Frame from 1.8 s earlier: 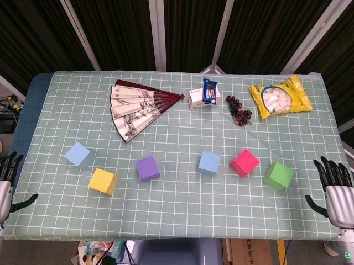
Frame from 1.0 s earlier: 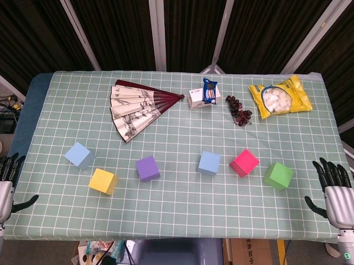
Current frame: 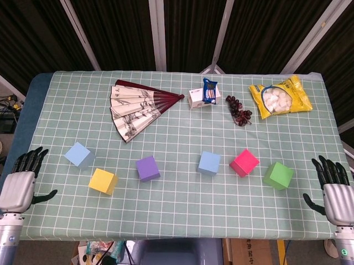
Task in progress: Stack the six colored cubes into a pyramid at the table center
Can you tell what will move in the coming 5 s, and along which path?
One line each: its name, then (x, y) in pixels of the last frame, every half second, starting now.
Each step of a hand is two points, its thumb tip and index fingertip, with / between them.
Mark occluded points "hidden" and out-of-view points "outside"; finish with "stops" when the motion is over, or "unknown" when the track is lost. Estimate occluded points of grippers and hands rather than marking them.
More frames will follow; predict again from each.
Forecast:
purple cube: (148, 168) (148, 168) (149, 169) (152, 168) (155, 164) (153, 160) (153, 159) (153, 158) (157, 156) (167, 151) (174, 146)
left robot hand: (56, 191)/(48, 150) (99, 184)/(98, 145) (132, 180)/(137, 142) (147, 180)/(152, 143) (150, 176)/(153, 141) (148, 175)/(152, 139) (148, 174)/(150, 138) (149, 171)/(151, 135) (153, 167)/(156, 134) (163, 161)/(169, 130) (170, 155)/(178, 125)
right robot hand: (304, 194)/(313, 160) (307, 195)/(316, 160) (308, 195)/(319, 160) stops

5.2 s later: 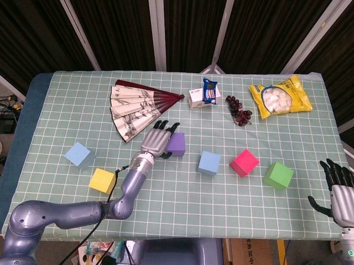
left robot hand: (171, 153)/(179, 124) (170, 153)/(179, 124) (168, 153)/(179, 125) (167, 154)/(177, 126) (167, 154)/(177, 126) (166, 154)/(175, 126) (164, 158)/(174, 128) (161, 154)/(171, 119) (118, 155)/(118, 115) (95, 151)/(86, 108) (93, 148)/(83, 105)
right robot hand: (309, 197)/(321, 162) (309, 197)/(321, 162) (309, 197)/(321, 162) (309, 197)/(320, 162) (308, 197)/(320, 162) (308, 197)/(320, 162) (308, 197)/(320, 162) (308, 197)/(320, 162) (308, 194)/(322, 159) (264, 182)/(268, 144) (226, 182)/(223, 148)

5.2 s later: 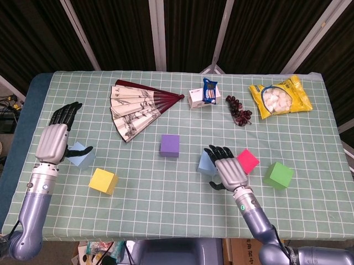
light blue cube: (209, 163) (209, 163) (207, 162) (205, 154) (205, 149) (201, 148) (196, 147) (192, 147) stops
right robot hand: (210, 183)/(205, 149) (211, 174)/(208, 142) (208, 173)/(206, 140) (207, 164)/(202, 132) (209, 158)/(199, 127) (205, 156)/(193, 127) (200, 156)/(187, 126) (196, 155)/(184, 126) (195, 155)/(183, 126) stops

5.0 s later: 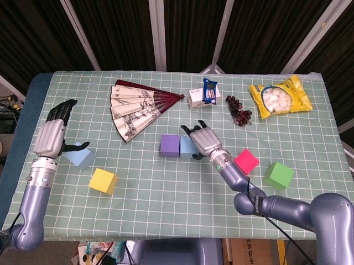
red cube: (244, 163) (244, 163) (244, 163) (244, 163) (244, 163) (244, 163) (244, 163) (245, 162) (246, 160) (245, 159) (234, 154)
left robot hand: (89, 142)/(76, 100) (88, 142)/(76, 100) (88, 142)/(76, 100) (89, 143)/(77, 100) (91, 144)/(79, 101) stops
right robot hand: (193, 155)/(181, 126) (192, 155)/(181, 126) (192, 156)/(181, 128) (198, 156)/(187, 126) (212, 158)/(204, 127) (228, 166)/(224, 134) (232, 171)/(229, 138) (240, 171)/(239, 139) (241, 168)/(241, 137) (240, 167)/(241, 134) (231, 162)/(225, 131)

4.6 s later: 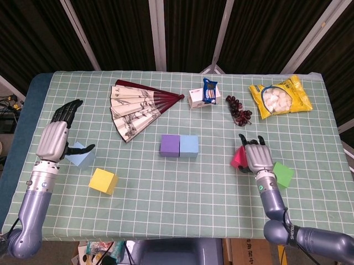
red cube: (244, 158) (231, 153) (219, 148) (212, 147) (209, 147) (208, 147) (207, 147) stops
right robot hand: (239, 167)/(240, 134) (229, 161)/(221, 130) (218, 156)/(205, 127) (211, 155)/(197, 127) (208, 156)/(194, 128) (207, 156)/(192, 128) (206, 156)/(192, 128) (204, 156)/(190, 128) stops

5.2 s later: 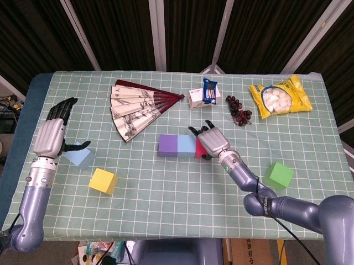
left robot hand: (90, 142)/(77, 99) (90, 142)/(77, 99) (90, 142)/(78, 99) (91, 144)/(79, 101) (93, 146)/(83, 103) (94, 146)/(84, 103) (95, 152)/(89, 109) (99, 167)/(103, 126) (94, 186)/(110, 150) (90, 192)/(112, 159) (94, 192)/(116, 160)
right robot hand: (202, 156)/(189, 128) (202, 156)/(189, 128) (206, 159)/(192, 130) (224, 164)/(215, 131) (250, 173)/(248, 136) (256, 182)/(256, 146) (259, 183)/(259, 148) (270, 177)/(272, 141) (273, 175)/(277, 138) stops

